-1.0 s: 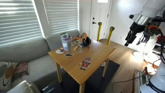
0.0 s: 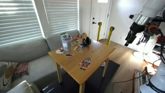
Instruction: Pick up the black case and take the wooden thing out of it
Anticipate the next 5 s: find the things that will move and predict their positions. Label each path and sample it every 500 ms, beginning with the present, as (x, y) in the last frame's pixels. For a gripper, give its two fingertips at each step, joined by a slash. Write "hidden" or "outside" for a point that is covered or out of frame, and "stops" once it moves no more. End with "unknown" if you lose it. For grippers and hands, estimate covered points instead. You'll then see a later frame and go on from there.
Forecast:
black zippered case: (87, 41) (87, 41) (87, 41) (87, 41) (87, 41) (87, 41) (87, 41) (87, 41) (87, 34) (92, 26) (94, 25)
gripper: (126, 40)/(125, 45) (118, 34)/(115, 37) (110, 31)/(106, 33) (111, 30)/(106, 32) (102, 32)/(96, 34) (93, 33)/(87, 35) (92, 35)/(86, 37) (91, 38)/(89, 40) (91, 34)/(91, 34) (96, 21)/(95, 21) (97, 21)/(96, 21)

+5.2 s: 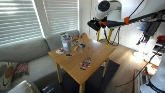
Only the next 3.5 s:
black zippered case: (94, 25) (95, 32) (100, 35) hidden (99, 34) (99, 34) (93, 32) (88, 31)
gripper: (97, 21)/(96, 22) (96, 27)/(96, 28) (100, 30)/(100, 30) (98, 29)/(98, 29) (95, 30)/(95, 31) (96, 29)/(97, 30) (87, 33)/(88, 33) (81, 32)/(81, 32)

